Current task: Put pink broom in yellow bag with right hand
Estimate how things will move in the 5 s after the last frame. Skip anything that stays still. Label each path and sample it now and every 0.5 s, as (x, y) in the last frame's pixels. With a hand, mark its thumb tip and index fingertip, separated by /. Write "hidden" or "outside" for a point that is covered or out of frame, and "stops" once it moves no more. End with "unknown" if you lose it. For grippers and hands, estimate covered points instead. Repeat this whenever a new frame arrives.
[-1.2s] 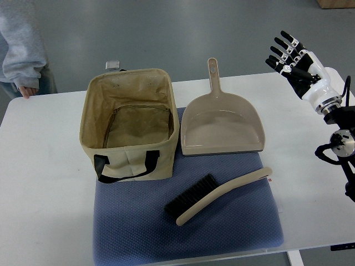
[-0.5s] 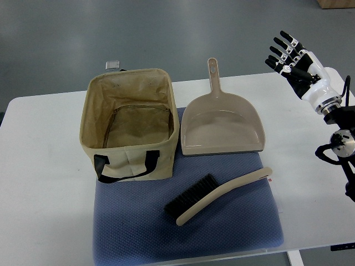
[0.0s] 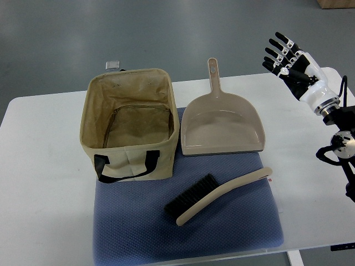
pink hand broom with black bristles: (214, 194) (214, 194) (214, 194) (214, 194) (214, 194) (214, 194) (214, 194) (214, 195) (216, 172) (235, 122) (248, 69)
white and black robot hand: (276, 70)/(276, 34) (276, 71)/(275, 34) (276, 73)/(274, 35) (261, 91)/(255, 50) (238, 122)/(225, 75) (231, 178)/(201, 143) (233, 193)/(209, 173) (232, 192)/(216, 180) (236, 169)/(224, 159) (256, 122)/(247, 113) (272, 73)/(264, 62)

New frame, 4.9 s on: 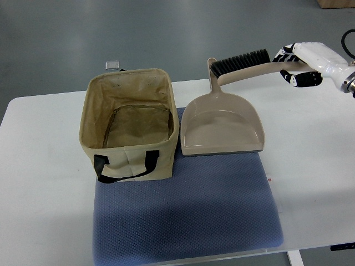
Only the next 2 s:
pink hand broom with black bristles: (258, 66) (206, 80) (154, 93) (134, 108) (135, 125)
white and black robot hand: (281, 72)/(273, 61) (232, 77)/(222, 67) (183, 81)/(171, 73) (181, 69)/(172, 49) (211, 47)/(207, 6)

